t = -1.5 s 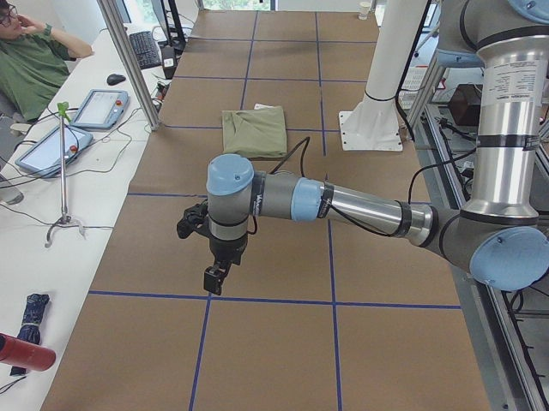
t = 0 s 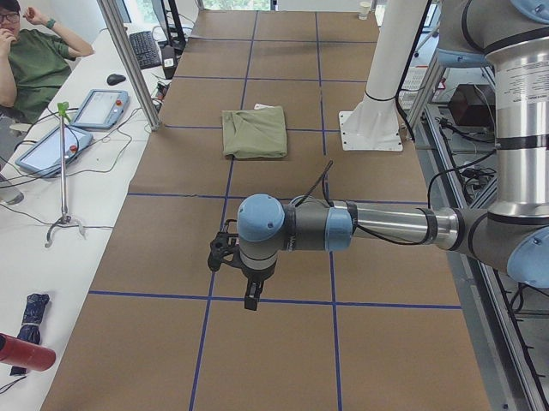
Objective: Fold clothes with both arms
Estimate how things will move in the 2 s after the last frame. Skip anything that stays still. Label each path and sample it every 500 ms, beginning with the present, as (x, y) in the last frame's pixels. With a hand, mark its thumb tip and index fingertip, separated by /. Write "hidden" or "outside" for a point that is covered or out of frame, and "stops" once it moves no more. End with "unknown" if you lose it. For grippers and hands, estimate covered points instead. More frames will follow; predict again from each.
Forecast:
human hand on the left: (10, 33)/(15, 39) (15, 38)/(20, 43) (19, 63)/(24, 69) (23, 100)/(25, 108) (25, 122)/(27, 130)
human hand on the right: (27, 20)/(23, 15) (26, 20)/(22, 15) (30, 17)/(26, 12) (37, 12)/(33, 7) (41, 9)/(38, 3)

